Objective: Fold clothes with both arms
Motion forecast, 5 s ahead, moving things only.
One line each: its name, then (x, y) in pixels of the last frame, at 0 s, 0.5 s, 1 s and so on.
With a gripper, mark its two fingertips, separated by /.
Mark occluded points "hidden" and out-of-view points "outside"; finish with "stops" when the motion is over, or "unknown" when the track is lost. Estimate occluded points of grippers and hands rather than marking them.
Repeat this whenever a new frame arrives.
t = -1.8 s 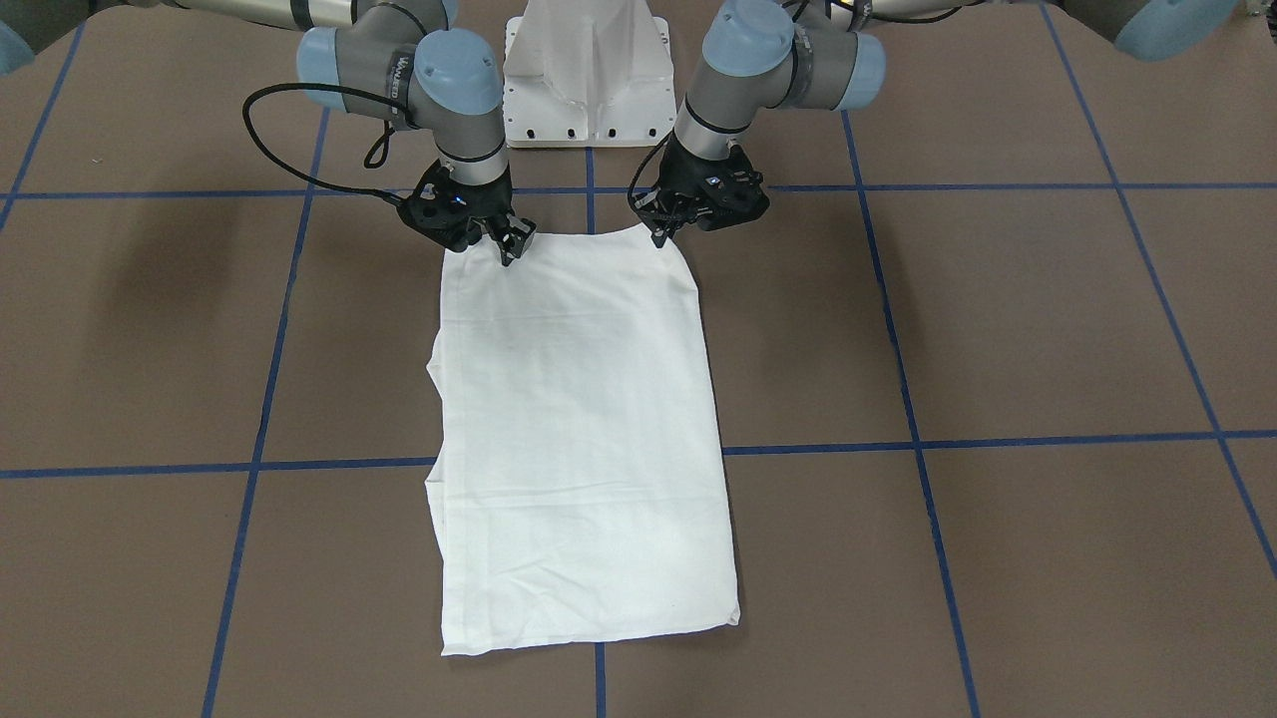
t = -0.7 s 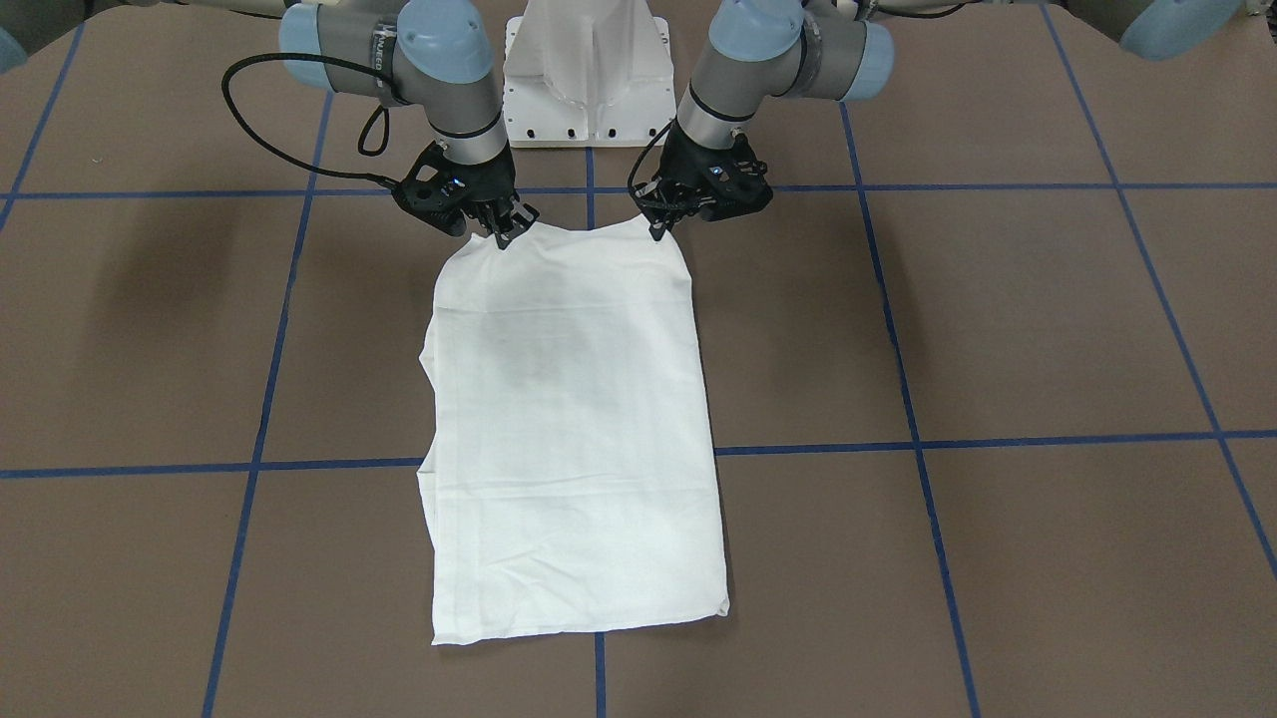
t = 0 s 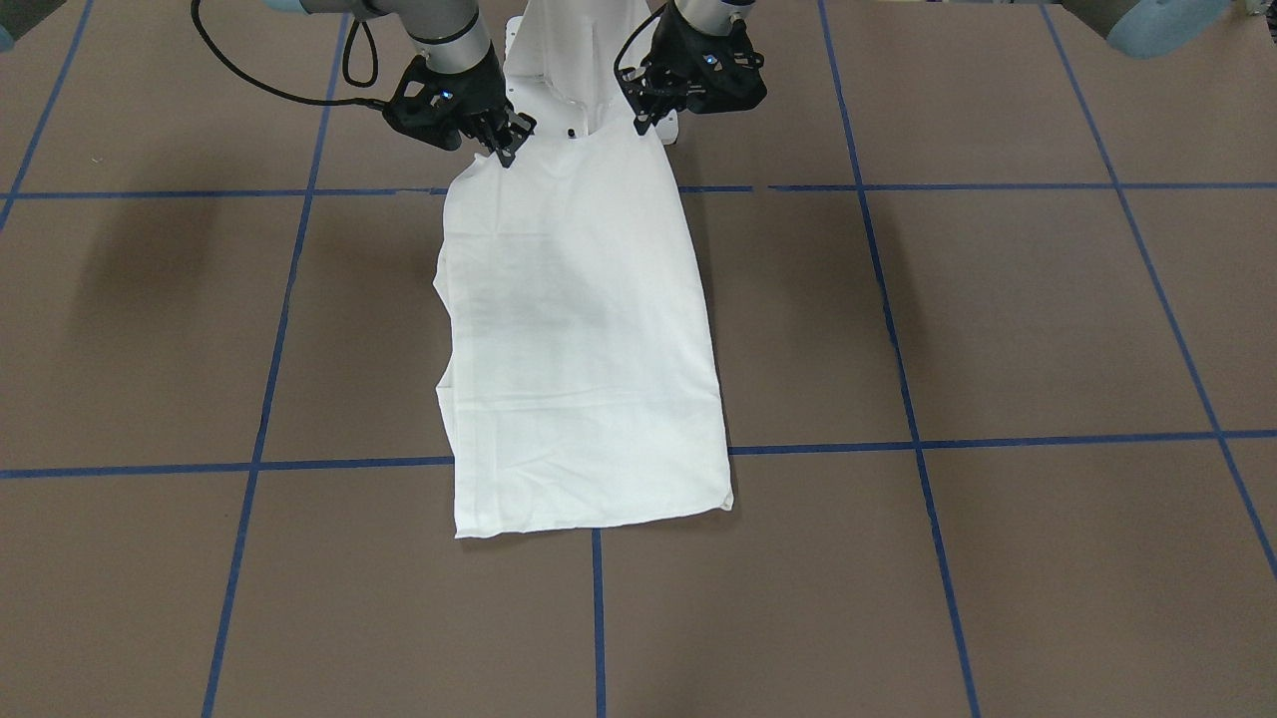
white garment: (581, 335) (582, 262) (584, 272) (586, 297) (588, 324) (591, 339) (595, 347) (596, 353) (599, 364) stops
robot's left gripper: (641, 127)/(639, 128) (647, 59)/(645, 59) (665, 103)/(663, 103) (687, 157)/(685, 158) (689, 228)/(687, 229) (698, 282)/(696, 282) (700, 316)/(698, 316) (697, 344)/(695, 344) (728, 368)/(715, 372) (768, 365)/(708, 383) (799, 378)/(734, 391)
robot's right gripper: (508, 160)/(504, 158) (506, 97)/(501, 96) (497, 141)/(492, 139) (509, 186)/(504, 184) (507, 234)/(502, 232) (516, 298)/(510, 296) (527, 349)/(522, 348) (529, 368)/(524, 366) (531, 383)/(500, 372) (539, 390)/(470, 369) (572, 360)/(501, 354)

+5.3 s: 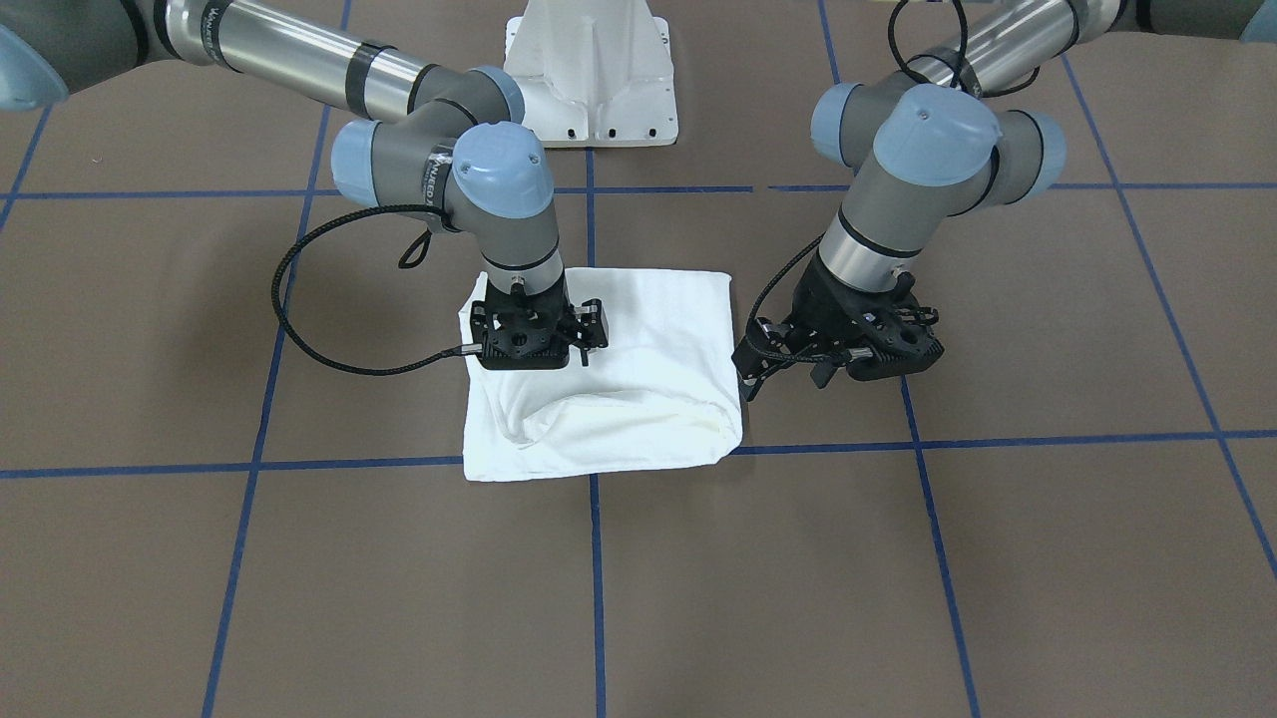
robot's left gripper: (813, 384)/(747, 395) (818, 386)/(751, 397) (819, 387)/(753, 398) (887, 409)/(815, 413) (1137, 421)/(1050, 412) outside/(1254, 370) outside outside outside outside outside
robot's right gripper: (582, 362)/(512, 363) (580, 416)/(508, 423) (569, 462)/(495, 471) (496, 512)/(409, 523) (191, 548)/(81, 575) outside outside outside outside outside outside

